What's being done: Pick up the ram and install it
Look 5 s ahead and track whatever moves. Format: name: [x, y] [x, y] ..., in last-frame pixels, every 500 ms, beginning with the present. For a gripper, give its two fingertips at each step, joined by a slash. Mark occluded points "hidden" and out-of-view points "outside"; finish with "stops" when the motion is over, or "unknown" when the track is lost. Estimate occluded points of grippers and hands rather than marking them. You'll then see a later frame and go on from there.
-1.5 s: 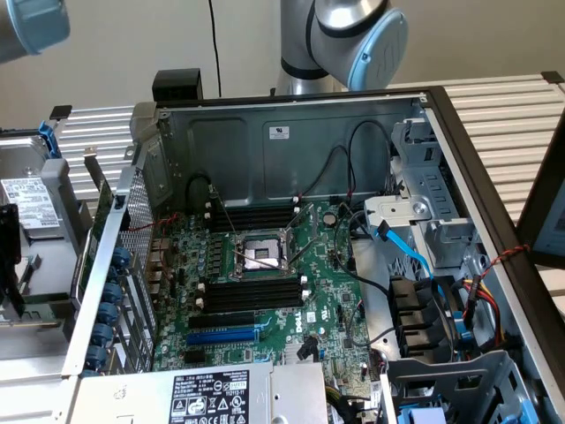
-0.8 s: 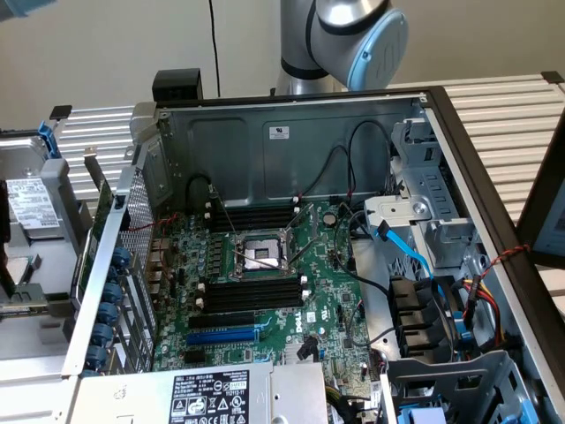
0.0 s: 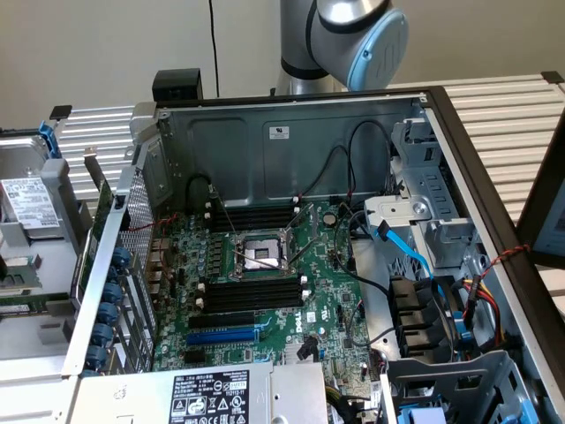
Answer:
green RAM stick: [5, 278] [5, 267] [4, 256] [3, 243] [3, 227] [2, 211] [2, 193] [2, 180] [3, 174] [6, 162] [9, 148]
black two-finger gripper: [1, 278]/[5, 272] outside outside outside outside outside outside outside outside outside [2, 152]/[7, 146]

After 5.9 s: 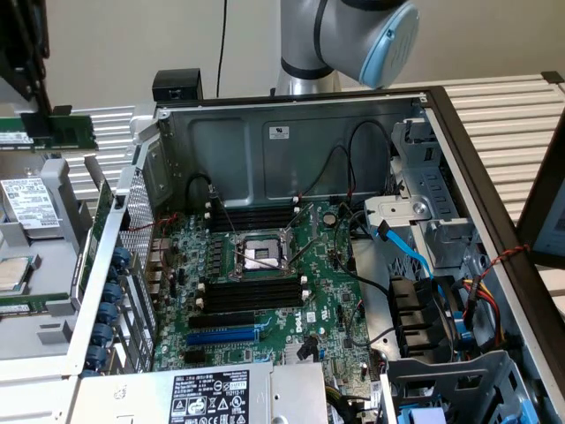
green RAM stick: [26, 134] [49, 130] [71, 127] [93, 126] [116, 124] [139, 122] [155, 116] [169, 110] [183, 105] [197, 100] [209, 95]
black two-finger gripper: [40, 137]/[44, 131] [63, 134]/[67, 127] [87, 130]/[91, 124] [110, 128]/[113, 122] [134, 126]/[136, 120] [156, 123]/[158, 116] [172, 117]/[173, 111] [186, 111]/[187, 105] [200, 105]/[201, 98] [214, 100]/[215, 94] [225, 95]/[226, 89]

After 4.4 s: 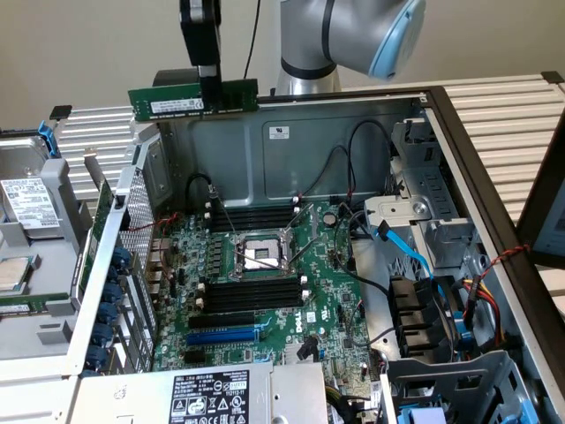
green RAM stick: [194, 101] [206, 96] [214, 95] [219, 95] [220, 97] [220, 104] [222, 110] [230, 110] [238, 112] [248, 115] [253, 118]
black two-finger gripper: [212, 101]/[213, 95] [223, 96]/[224, 90] [231, 95]/[232, 88] [236, 95]/[237, 88] [236, 97]/[237, 91] [238, 104]/[238, 97] [240, 110]/[240, 103] [247, 110]/[247, 104] [255, 112]/[255, 106] [265, 114]/[265, 108] [270, 117]/[270, 111]

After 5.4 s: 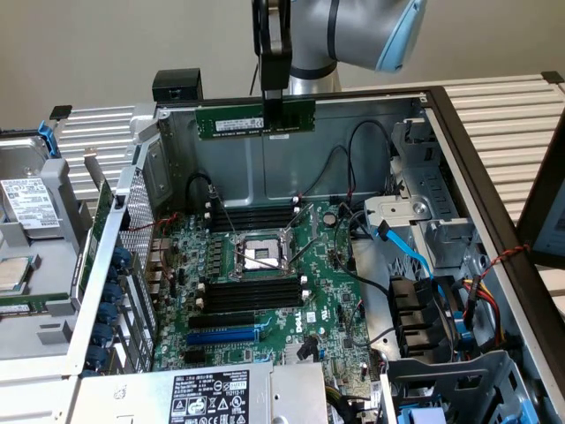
green RAM stick: [256, 120] [256, 121] [256, 121] [256, 121] [256, 122] [255, 129] [253, 136] [252, 143] [250, 150] [249, 159] [249, 168]
black two-finger gripper: [273, 119]/[273, 113] [273, 120]/[273, 114] [273, 120]/[273, 114] [273, 121]/[273, 114] [273, 121]/[273, 115] [271, 128]/[271, 122] [269, 135]/[269, 129] [268, 142]/[268, 136] [266, 150]/[266, 143] [265, 159]/[265, 152] [264, 168]/[264, 162]

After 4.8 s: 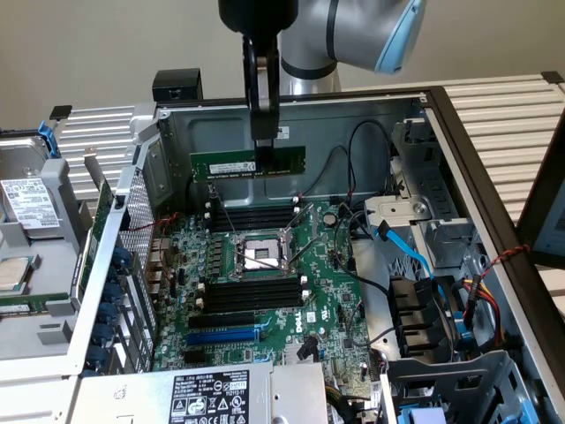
green RAM stick: [249, 164] [248, 173] [248, 180] [248, 187] [248, 193] [248, 200] [248, 208] [247, 216] [247, 224] [248, 235] [248, 244]
black two-finger gripper: [264, 164]/[264, 158] [263, 173]/[263, 167] [263, 181]/[263, 175] [263, 187]/[263, 181] [263, 193]/[263, 187] [263, 200]/[263, 194] [262, 208]/[262, 202] [262, 216]/[262, 210] [261, 224]/[261, 218] [262, 236]/[262, 230] [263, 245]/[263, 239]

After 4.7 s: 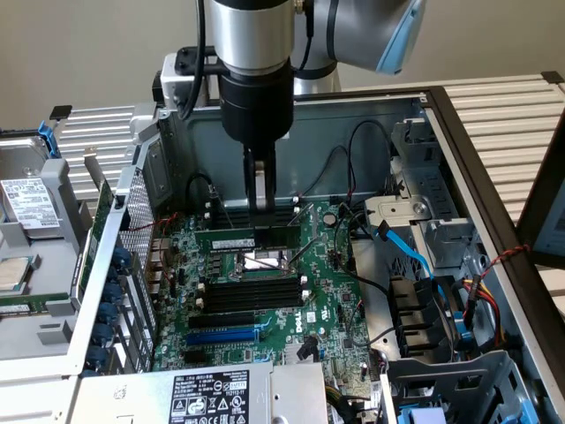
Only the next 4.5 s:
green RAM stick: [248, 239] [249, 246] [249, 251] [249, 255] [249, 259] [249, 262] [249, 265] [249, 267] [250, 270] [250, 272]
black two-finger gripper: [262, 241]/[262, 235] [263, 248]/[263, 242] [263, 253]/[263, 247] [263, 256]/[263, 250] [263, 260]/[263, 253] [262, 263]/[262, 257] [263, 265]/[263, 259] [263, 268]/[263, 262] [264, 271]/[264, 264] [264, 273]/[264, 267]

